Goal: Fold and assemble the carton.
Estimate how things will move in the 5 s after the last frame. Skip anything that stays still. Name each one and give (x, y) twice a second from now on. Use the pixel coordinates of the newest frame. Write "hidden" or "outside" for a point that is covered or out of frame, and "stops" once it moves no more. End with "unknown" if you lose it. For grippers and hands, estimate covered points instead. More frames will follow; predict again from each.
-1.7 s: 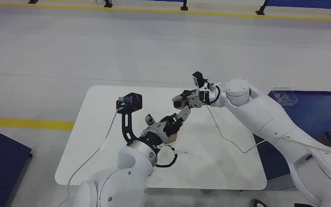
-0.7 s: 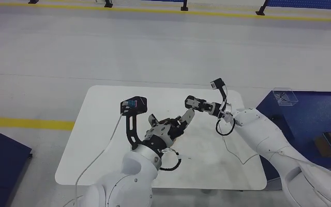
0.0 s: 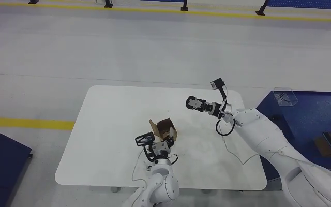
brown cardboard carton: (165, 130) (168, 127) (171, 124) (172, 134) (172, 145) (169, 146) stops
robot's left gripper: (160, 134) (157, 135) (161, 127) (160, 132) (158, 136) (156, 136) (160, 154) (159, 155) (155, 160) (157, 157) (160, 156)
robot's right gripper: (190, 102) (190, 102) (190, 102) (190, 102) (190, 102) (190, 102) (190, 105) (188, 106) (179, 122) (175, 127) (176, 121)

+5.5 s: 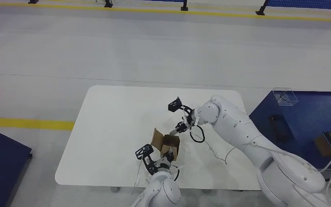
robot's left gripper: (161, 155) (162, 156) (160, 156) (157, 150) (135, 134) (139, 141) (148, 149) (155, 155) stops
robot's right gripper: (178, 127) (175, 134) (175, 134) (173, 126) (196, 142) (194, 144) (186, 144) (183, 143) (182, 139) (186, 130) (183, 134)

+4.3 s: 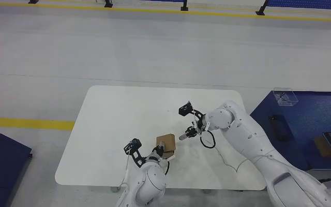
robot's left gripper: (153, 152) (154, 153) (154, 153) (155, 153) (154, 153) (154, 154) (154, 154) (157, 148) (155, 153) (157, 155) (172, 161)
robot's right gripper: (188, 132) (185, 133) (182, 134) (180, 135) (179, 134) (179, 136) (178, 137) (177, 137) (177, 137) (176, 136) (178, 133)

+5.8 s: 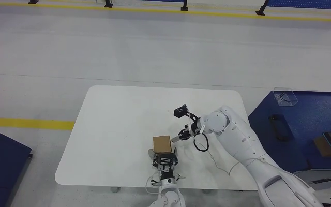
brown cardboard carton: (162, 147) (162, 144) (161, 141) (163, 139) (174, 137) (160, 136) stops
robot's left gripper: (163, 150) (161, 148) (160, 146) (162, 143) (169, 141) (140, 136) (154, 130) (164, 125) (164, 126) stops
robot's right gripper: (180, 135) (179, 136) (180, 136) (191, 113) (195, 112) stops

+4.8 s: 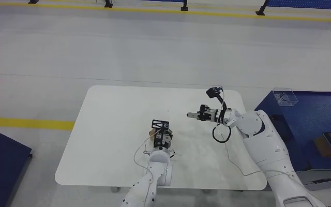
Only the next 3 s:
robot's left gripper: (164, 128) (165, 127) (165, 126) (166, 127) (167, 127) (165, 127) (154, 121)

